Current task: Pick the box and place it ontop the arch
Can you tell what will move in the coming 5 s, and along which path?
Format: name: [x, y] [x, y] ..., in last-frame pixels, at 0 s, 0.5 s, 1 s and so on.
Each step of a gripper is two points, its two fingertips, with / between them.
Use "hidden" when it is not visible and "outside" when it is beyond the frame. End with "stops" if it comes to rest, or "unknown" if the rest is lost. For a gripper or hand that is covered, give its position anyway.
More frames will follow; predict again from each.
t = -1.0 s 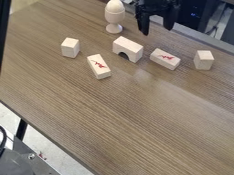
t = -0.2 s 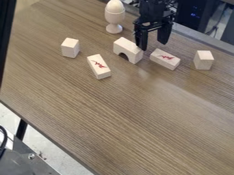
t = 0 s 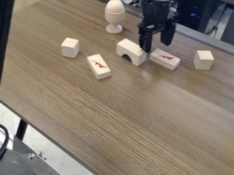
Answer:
flat wooden block with red logo: [165, 59] [165, 59] [165, 59] [165, 60] [163, 61] [167, 55] [163, 45] [156, 35] [150, 34] [145, 35] [140, 36]
black robot gripper: [148, 52]/[168, 45] [159, 53]/[179, 45] [157, 60]/[175, 52] [156, 65]/[171, 54] [156, 65]/[167, 57] [160, 59]/[171, 50] [156, 49]/[167, 41] [149, 39]/[161, 31] [143, 37]/[155, 30] [138, 38]/[150, 31] [133, 39]/[145, 32]

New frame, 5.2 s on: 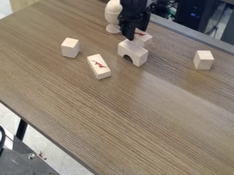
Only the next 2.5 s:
flat wooden block with red logo: [138, 37] [136, 39] [134, 43] stops
black robot gripper: [131, 40]/[143, 33] [129, 42]/[141, 35] [127, 47]/[139, 39] [127, 48]/[138, 41] [125, 49]/[139, 40] [122, 52]/[139, 40]

